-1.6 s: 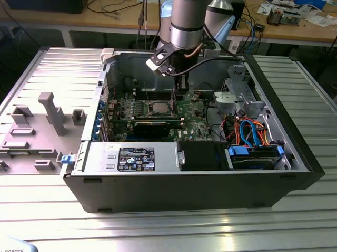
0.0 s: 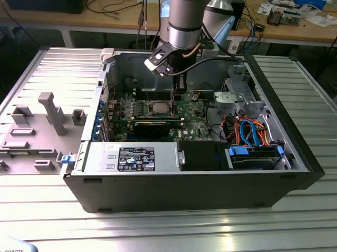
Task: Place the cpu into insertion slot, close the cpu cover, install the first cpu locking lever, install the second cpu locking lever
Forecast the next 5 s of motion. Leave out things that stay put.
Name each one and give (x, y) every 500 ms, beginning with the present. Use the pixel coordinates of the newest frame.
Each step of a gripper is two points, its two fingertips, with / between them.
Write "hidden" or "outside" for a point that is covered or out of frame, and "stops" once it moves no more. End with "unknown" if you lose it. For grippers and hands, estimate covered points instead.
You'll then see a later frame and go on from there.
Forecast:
metal CPU socket cover: (172, 102) (172, 102) (172, 102) (171, 102) (164, 106) (161, 107) stops
gripper: (177, 99)/(177, 99) (177, 99)/(177, 99) (176, 99)/(176, 99) (176, 99)/(176, 99) (175, 99)/(175, 99) (175, 99)/(175, 99) (173, 100)/(173, 100) (171, 100)/(171, 100) (171, 101)/(171, 100) (171, 101)/(171, 100) (158, 105)/(158, 105)

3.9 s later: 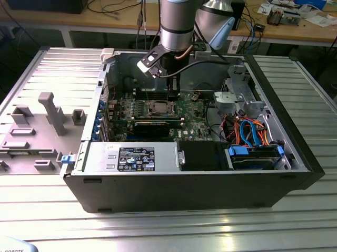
gripper: (171, 101)/(171, 100) (171, 101)/(171, 100) (158, 105)/(158, 105) (158, 105)/(158, 105) (157, 105)/(157, 105) (157, 105)/(157, 105) (156, 105)/(156, 105) (155, 106)/(155, 106) stops

